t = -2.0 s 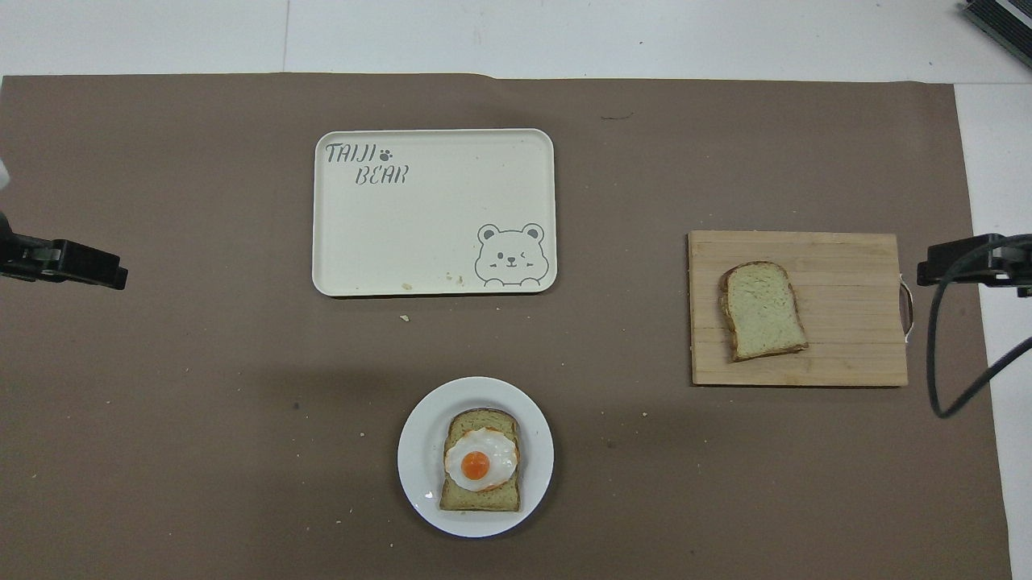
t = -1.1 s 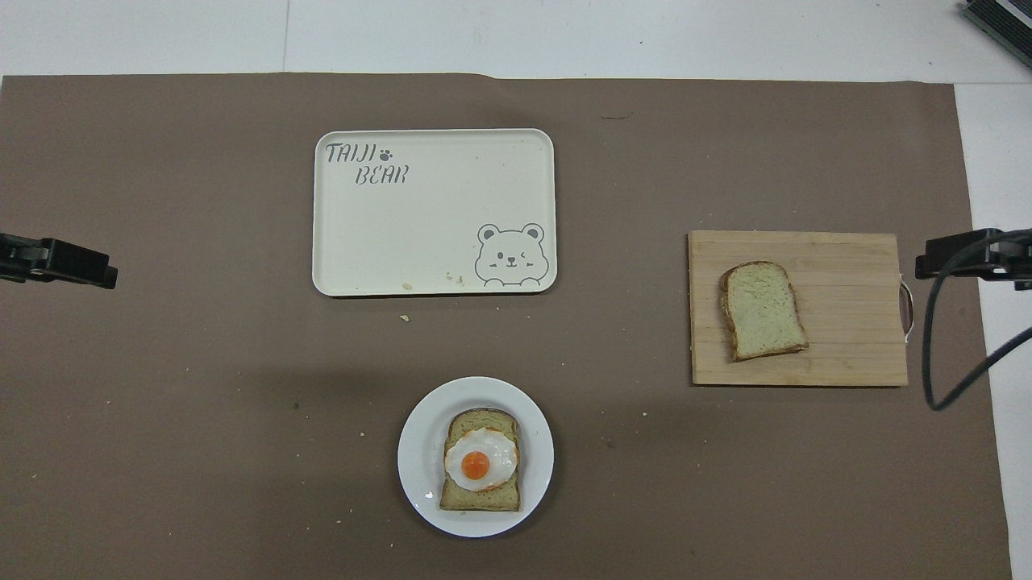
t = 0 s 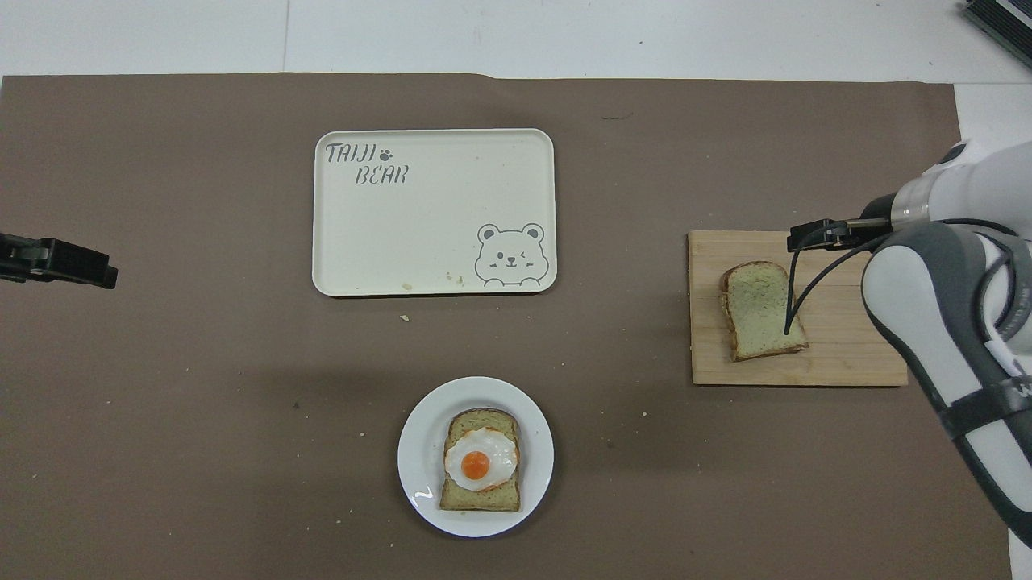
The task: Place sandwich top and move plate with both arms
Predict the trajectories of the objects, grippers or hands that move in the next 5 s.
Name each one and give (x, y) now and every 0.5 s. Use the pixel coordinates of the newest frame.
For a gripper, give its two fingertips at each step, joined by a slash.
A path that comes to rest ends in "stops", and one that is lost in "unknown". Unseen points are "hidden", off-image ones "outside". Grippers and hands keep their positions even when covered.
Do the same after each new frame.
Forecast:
plain bread slice: (763, 311) (763, 311) (763, 311) (764, 308) (761, 302) (724, 309) (603, 342) (517, 381) (478, 421) (477, 435) (479, 437)
robot's right gripper: (843, 245)/(785, 246) (818, 282)/(767, 288) (805, 295)/(769, 300) (785, 297)/(778, 298) (787, 287)/(783, 288) (758, 293)/(754, 293) (638, 325)/(634, 325) (536, 367)/(532, 367) (501, 408)/(498, 409) (507, 419)/(503, 420) (532, 397)/(495, 398)

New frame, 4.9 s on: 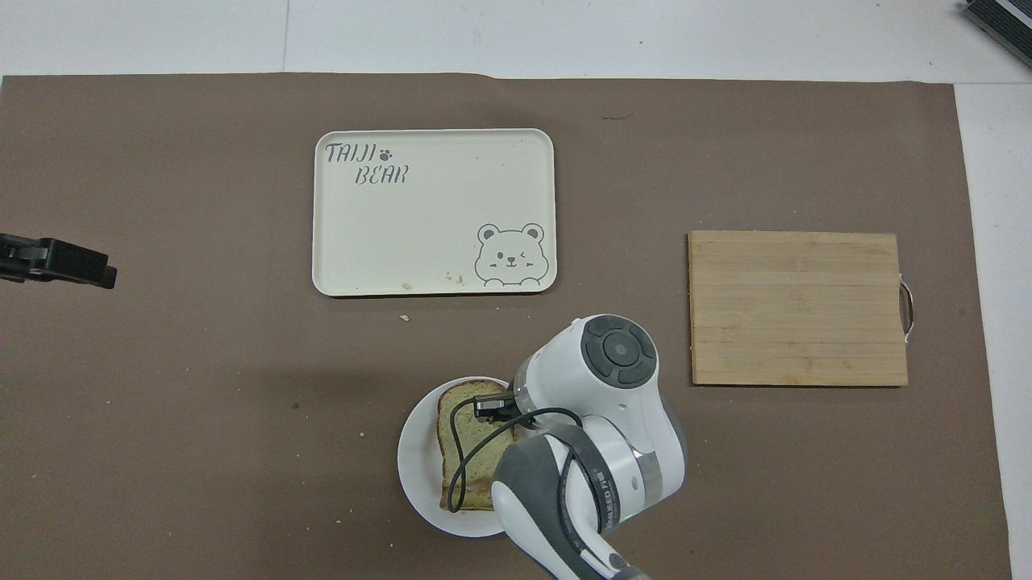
plain bread slice: (479, 437) (479, 437) (479, 437) (479, 437) (479, 437) (479, 437) (479, 440) (476, 436) (448, 396) (445, 308) (410, 223)
round white plate: (476, 456) (476, 456) (476, 456) (476, 456) (476, 456) (476, 456) (477, 457) (473, 453) (443, 415) (443, 327) (409, 244)
bread slice with fried egg: (480, 461) (480, 461) (480, 461) (480, 461) (480, 461) (480, 461) (480, 463) (476, 460) (448, 420) (450, 335) (418, 252)
robot's left gripper: (105, 278)/(21, 273) (105, 278)/(21, 273) (139, 295)/(62, 292) (293, 353)/(236, 350) (378, 404)/(333, 398) (426, 443)/(392, 438) (426, 461)/(412, 458) (424, 455)/(419, 455) (388, 419)/(385, 419) (387, 340)/(385, 341) (352, 255)/(350, 256)
robot's right gripper: (520, 414)/(493, 416) (623, 313)/(564, 310) (763, 265)/(699, 258) (867, 277)/(796, 266) (966, 276)/(880, 265) (981, 278)/(893, 270) (989, 282)/(899, 278) (998, 281)/(907, 280) stops

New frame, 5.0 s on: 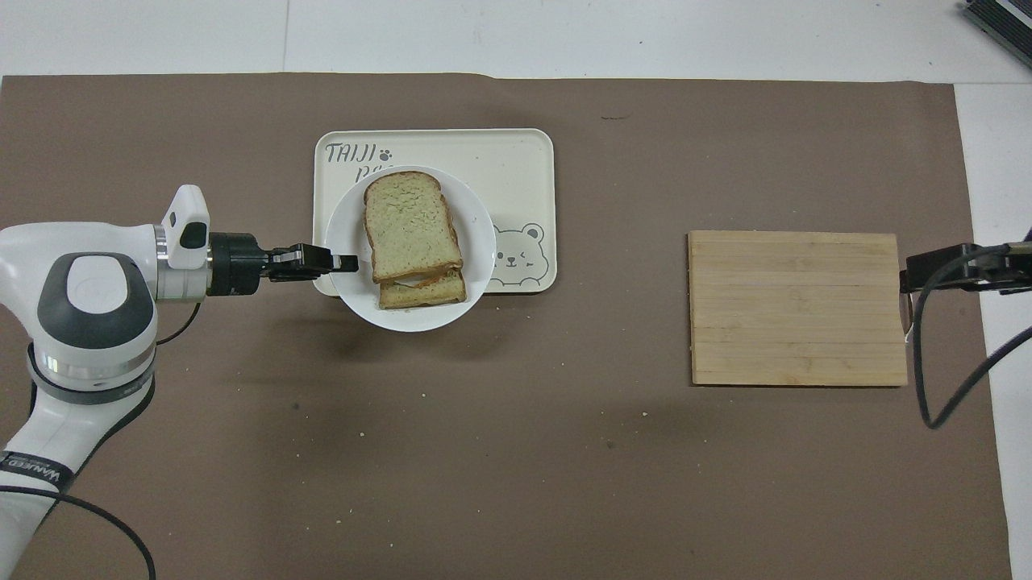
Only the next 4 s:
plain bread slice: (411, 227) (402, 187) (436, 195) (447, 201) stops
round white plate: (410, 248) (404, 208) (434, 216) (450, 220) stops
bread slice with fried egg: (419, 256) (412, 216) (442, 223) (455, 227) stops
robot's left gripper: (355, 261)/(353, 262) (350, 223)/(348, 225) (385, 228)/(383, 230) (387, 218)/(368, 227) (302, 191)/(259, 204) (222, 210)/(158, 211) (150, 223)/(70, 220) (116, 264)/(27, 257) unknown

